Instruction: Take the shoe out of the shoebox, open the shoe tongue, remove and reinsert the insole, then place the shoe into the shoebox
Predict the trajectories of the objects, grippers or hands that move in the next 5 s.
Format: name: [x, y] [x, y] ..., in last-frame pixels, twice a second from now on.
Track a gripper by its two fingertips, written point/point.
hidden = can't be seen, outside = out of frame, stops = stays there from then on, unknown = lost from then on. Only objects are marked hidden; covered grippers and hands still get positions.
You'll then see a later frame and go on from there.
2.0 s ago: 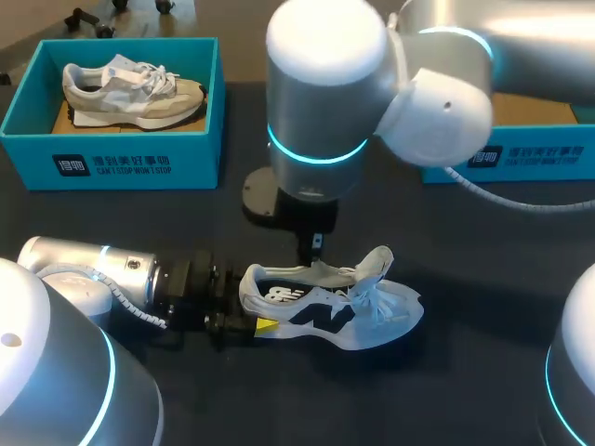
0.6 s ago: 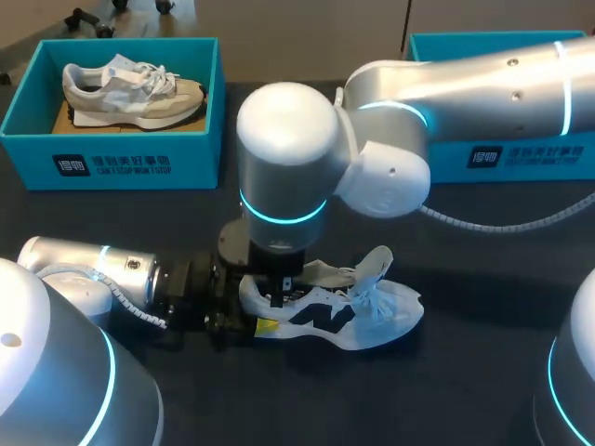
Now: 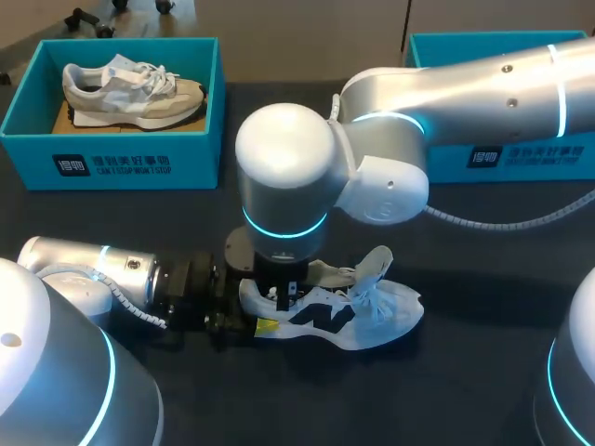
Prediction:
robot's right gripper: [286, 292]/[286, 292] [298, 294]/[298, 294] [311, 292]/[311, 292] [318, 288]/[318, 288] [320, 295]/[322, 286] [319, 300]/[321, 288] [317, 305]/[320, 289] [318, 306]/[318, 305] [316, 310]/[316, 309] [318, 305]/[318, 304] [318, 301]/[318, 300]

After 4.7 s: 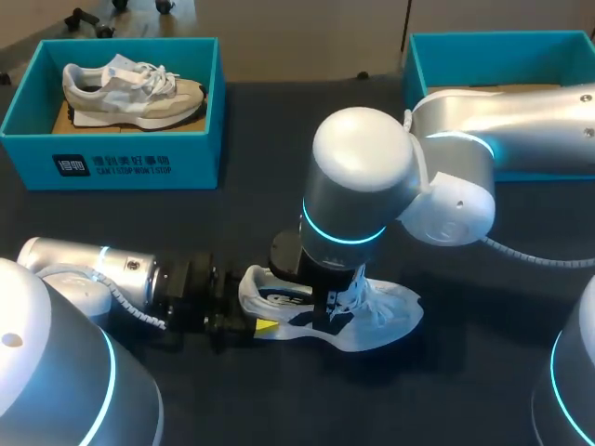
black insole: [324, 306] [324, 305] [324, 303] [324, 301] [323, 300] [322, 298] [318, 297] stops
robot's right gripper: [318, 303]/[319, 302] [321, 301]/[321, 300] [322, 298]/[322, 297] [326, 294]/[326, 293] [325, 288]/[325, 287] [325, 286]/[325, 285] [318, 286]/[317, 285] [308, 285]/[304, 276] [310, 277]/[304, 263] [302, 269]/[299, 254] [295, 274]/[293, 261]

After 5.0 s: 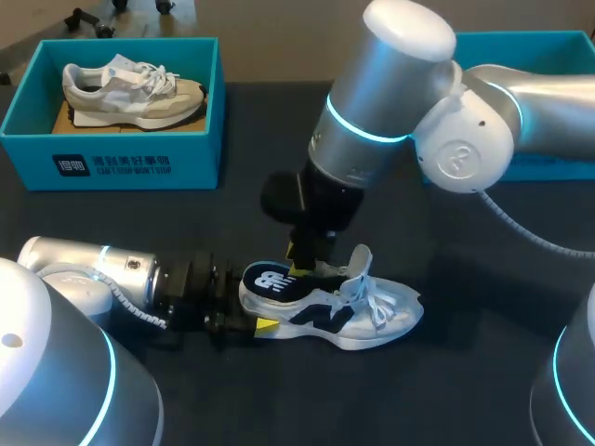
robot's right gripper: [295, 274]/[293, 261] [291, 271]/[290, 264] [295, 264]/[295, 264] [300, 262]/[300, 262] [302, 256]/[302, 256] [298, 263]/[298, 261] [284, 281]/[284, 272] [286, 284]/[286, 275] [288, 283]/[289, 274] [289, 280]/[290, 275] [290, 278]/[290, 278]

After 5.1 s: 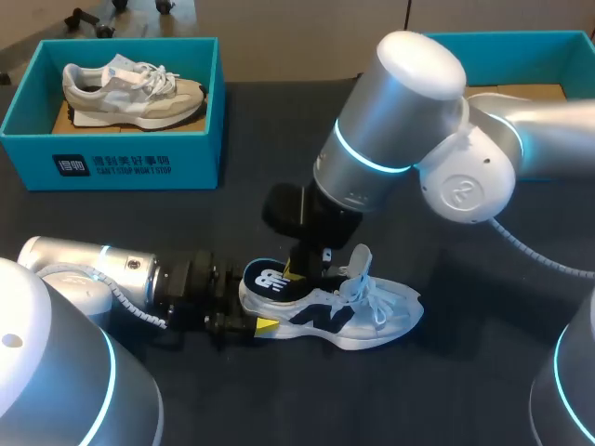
robot's right gripper: [290, 278]/[290, 278] [292, 279]/[293, 267] [290, 278]/[290, 273] [287, 279]/[288, 273] [284, 283]/[284, 283] [288, 279]/[288, 279] [296, 277]/[296, 264] [303, 264]/[302, 252] [306, 256]/[303, 243] [298, 253]/[294, 242] [297, 254]/[293, 242]

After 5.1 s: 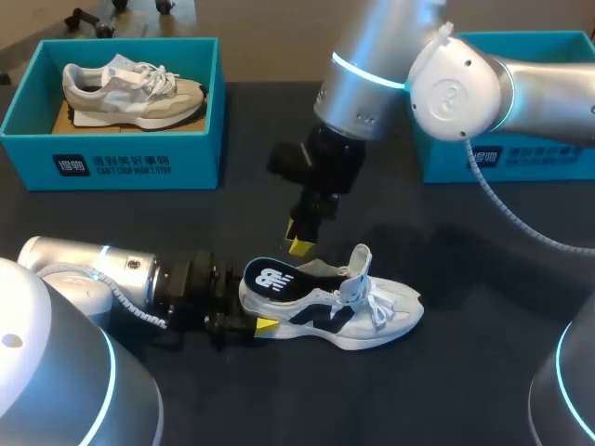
robot's right gripper: [296, 254]/[293, 242] [296, 252]/[293, 243] [294, 254]/[290, 246] [285, 259]/[281, 252] [287, 263]/[282, 255] [285, 267]/[280, 259] [285, 273]/[280, 265] [282, 276]/[276, 269] [280, 276]/[276, 271] [277, 274]/[276, 274] [266, 272]/[266, 272]

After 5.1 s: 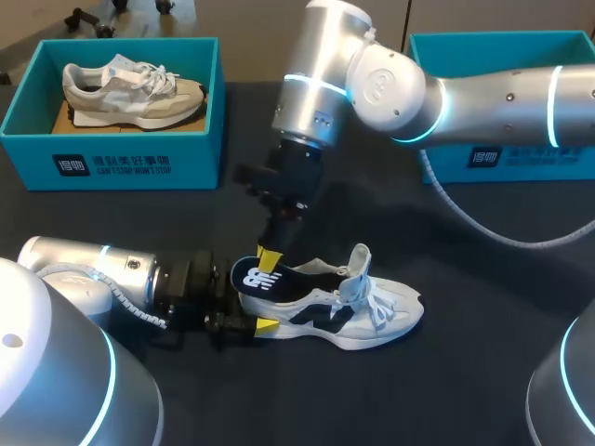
black insole: [305, 292] [302, 291] [302, 290] [302, 290] [302, 290] [302, 290] [302, 290] [302, 290] [303, 290] [303, 289] [291, 275]
robot's right gripper: [264, 272]/[264, 272] [259, 272]/[258, 272] [260, 270]/[254, 267] [273, 266]/[266, 262] [284, 267]/[275, 261] [291, 269]/[281, 262] [293, 277]/[282, 271] [286, 284]/[277, 279] [284, 289]/[277, 285] [282, 285]/[281, 284] [270, 271]/[269, 270]

